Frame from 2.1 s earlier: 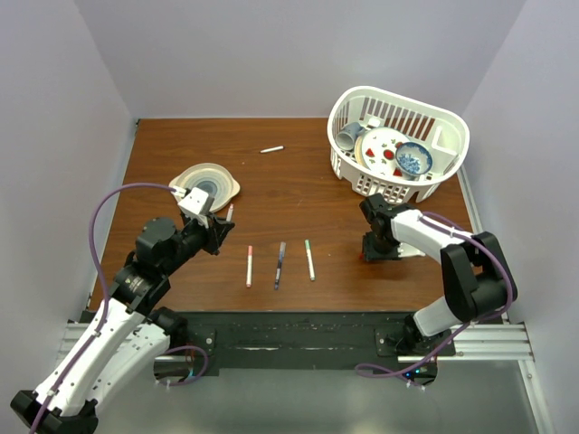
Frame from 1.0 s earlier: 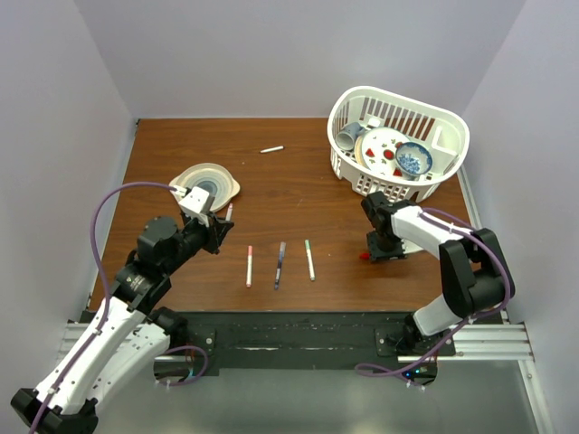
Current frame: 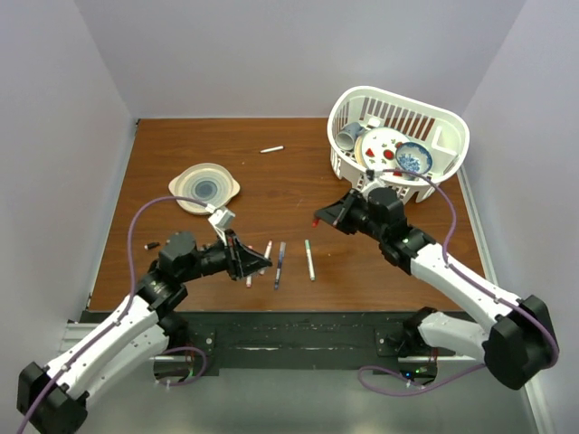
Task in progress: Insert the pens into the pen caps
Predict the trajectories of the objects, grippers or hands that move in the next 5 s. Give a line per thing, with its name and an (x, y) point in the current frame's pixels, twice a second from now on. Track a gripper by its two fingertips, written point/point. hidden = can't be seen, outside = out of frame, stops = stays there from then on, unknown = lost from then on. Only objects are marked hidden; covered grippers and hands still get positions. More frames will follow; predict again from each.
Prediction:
white pen with red tip: (266, 257) (282, 259) (283, 254) (283, 252) (283, 252) (283, 252) (284, 253) (286, 256) (285, 261) (276, 267) (269, 269)
red pen cap: (316, 221) (296, 214) (295, 221) (291, 228) (291, 228) (289, 229) (288, 231) (292, 236) (290, 242) (283, 249) (275, 252)
robot's left gripper: (270, 260)/(271, 261) (287, 262)/(288, 263) (288, 258)/(289, 259) (288, 256)/(289, 257) (288, 256)/(289, 257) (288, 256)/(289, 257) (289, 258)/(289, 258) (290, 255)/(291, 256) (289, 262)/(290, 263) (279, 265)/(280, 266) (271, 267)/(272, 268)
robot's right gripper: (318, 213)/(318, 214) (297, 204)/(298, 204) (295, 214)/(295, 214) (292, 218)/(293, 218) (291, 219)/(291, 218) (289, 221)/(289, 221) (289, 225)/(289, 225) (292, 229)/(292, 229) (287, 240)/(287, 240) (281, 246)/(281, 246) (275, 252)/(275, 252)

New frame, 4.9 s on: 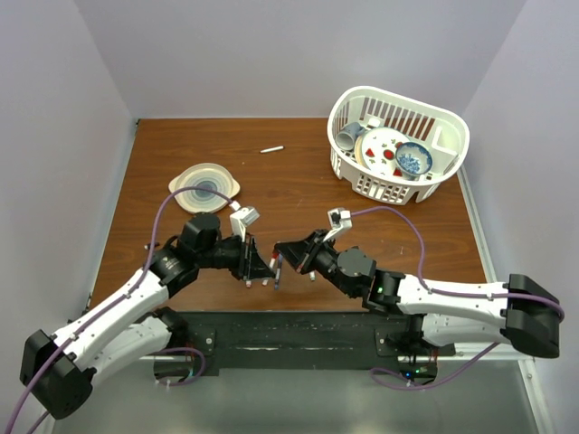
white pen with red tip: (270, 269) (284, 265) (304, 260) (325, 270) (331, 269) stops
red pen cap: (276, 252) (289, 249) (306, 244) (322, 254) (328, 253) stops
robot's left gripper: (272, 268)/(273, 268) (271, 263)/(273, 264) (250, 231)/(268, 242) (222, 236)/(250, 239) (197, 235)/(228, 231) (182, 230)/(213, 222) (180, 228)/(211, 219) (200, 189)/(228, 188) (238, 112)/(261, 115) (259, 126)/(275, 130) (265, 143)/(279, 148)
robot's right gripper: (274, 251)/(275, 251) (271, 244)/(272, 244) (300, 228)/(301, 227) (329, 249)/(330, 249) (324, 247)/(333, 246) (284, 184)/(301, 180) (263, 161)/(282, 149) (267, 150)/(285, 140) (299, 157)/(320, 143) (299, 180)/(318, 168) (299, 181)/(318, 168)

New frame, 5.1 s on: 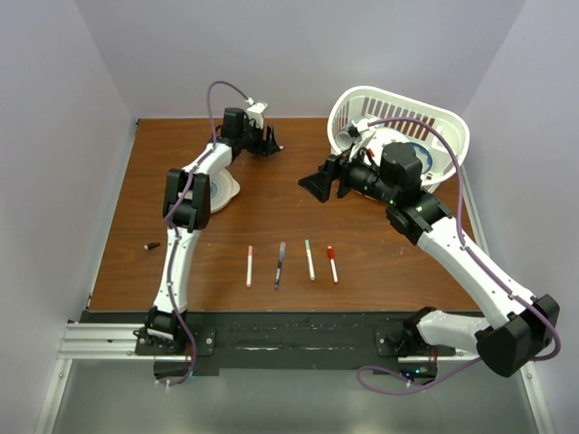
white pen with black tip: (271, 149) (275, 155) (281, 188) (285, 216) (286, 240) (285, 253) (286, 256) (289, 246) (291, 211) (290, 197) (289, 207)
robot's left gripper: (266, 144)/(279, 148) (276, 150)/(281, 153) (283, 183)/(283, 183) (295, 211)/(295, 211) (292, 238)/(292, 238) (290, 251)/(290, 251) (291, 253)/(291, 253) (290, 235)/(293, 245) (270, 187)/(283, 190) (278, 188)/(285, 186) (291, 196)/(291, 196)
robot's right gripper: (300, 181)/(318, 168) (307, 179)/(326, 167) (323, 192)/(343, 180) (327, 227)/(340, 218) (306, 237)/(316, 231) (298, 245)/(303, 241) (296, 255)/(299, 253) (298, 248)/(299, 248) (303, 214)/(304, 214) (292, 202)/(292, 202) (287, 216)/(292, 213)

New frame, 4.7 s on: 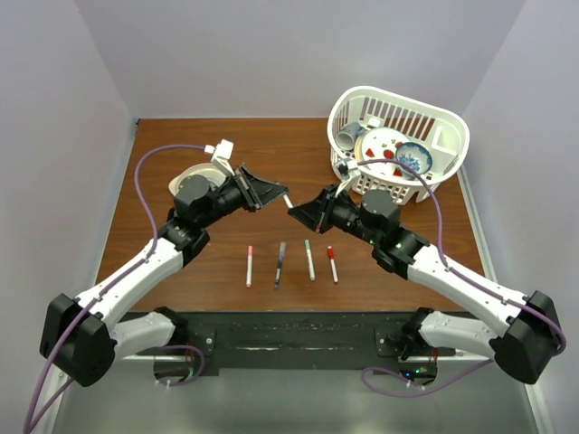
white pen with black tip: (289, 203) (289, 211) (289, 218) (286, 221) (289, 224) (289, 224) (287, 223) (286, 223) (284, 220) (285, 221) (291, 234)
robot's left gripper: (286, 187)/(286, 187) (292, 202)/(292, 202) (292, 204)/(292, 205) (256, 188)/(271, 186) (144, 227)/(158, 208) (142, 260)/(146, 240) (152, 264)/(152, 250) (151, 259)/(152, 243) (150, 254)/(151, 236) (148, 245)/(148, 242) (176, 222)/(176, 221)
robot's right gripper: (290, 210)/(291, 210) (288, 220)/(291, 218) (287, 224)/(287, 224) (286, 228)/(286, 228) (292, 233)/(293, 233) (289, 231)/(289, 231) (291, 232)/(291, 231) (287, 230)/(287, 230) (286, 227)/(286, 227) (287, 228)/(287, 228) (290, 236)/(290, 236)

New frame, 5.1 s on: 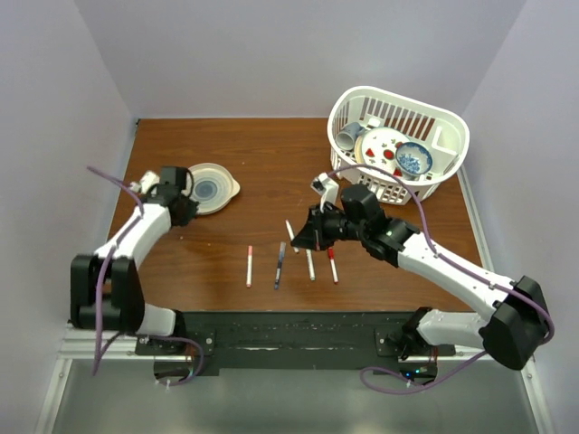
white pen with black tip: (292, 236) (284, 252) (272, 250) (264, 248) stops
black pen cap: hidden (247, 211) (254, 215) (258, 218) (258, 221) stops
robot's left gripper: (189, 214)/(190, 214) (246, 210)/(246, 209) (257, 217)/(257, 217) (258, 216)/(258, 217) (259, 219)/(259, 219) (258, 219)/(258, 219) (257, 219)/(257, 219) (257, 219)/(257, 219) (256, 221)/(257, 221) stops
robot's right gripper: (293, 243)/(293, 243) (285, 259)/(285, 259) (271, 256)/(271, 256) (264, 256)/(264, 256) stops

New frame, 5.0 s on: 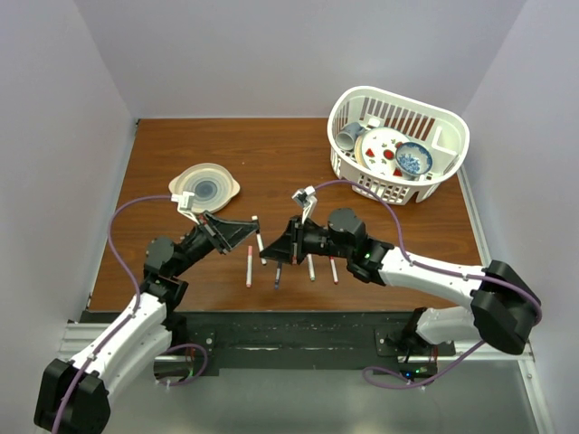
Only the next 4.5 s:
white pen with black tip: (261, 248) (259, 250) (255, 245) (253, 242) (253, 238) (256, 233) (279, 234) (301, 240) (323, 258) (323, 263)
black pen cap: (256, 224) (251, 228) (246, 224) (243, 223) (243, 218) (247, 212) (273, 213) (296, 219) (320, 240) (321, 246)
robot's left gripper: (256, 224)/(256, 224) (253, 228)/(253, 228) (248, 225)/(248, 225) (246, 224)/(246, 224) (245, 220)/(245, 220) (247, 215)/(247, 215) (261, 208)/(266, 210) (247, 199)/(262, 203) (205, 205)/(233, 207) (200, 207)/(229, 209)
robot's right gripper: (260, 254)/(260, 254) (260, 254)/(260, 254) (255, 249)/(255, 249) (253, 245)/(254, 245) (253, 239)/(253, 239) (254, 237)/(255, 237) (272, 232)/(272, 232) (299, 241)/(299, 241) (325, 262)/(326, 262) (319, 259)/(329, 259)

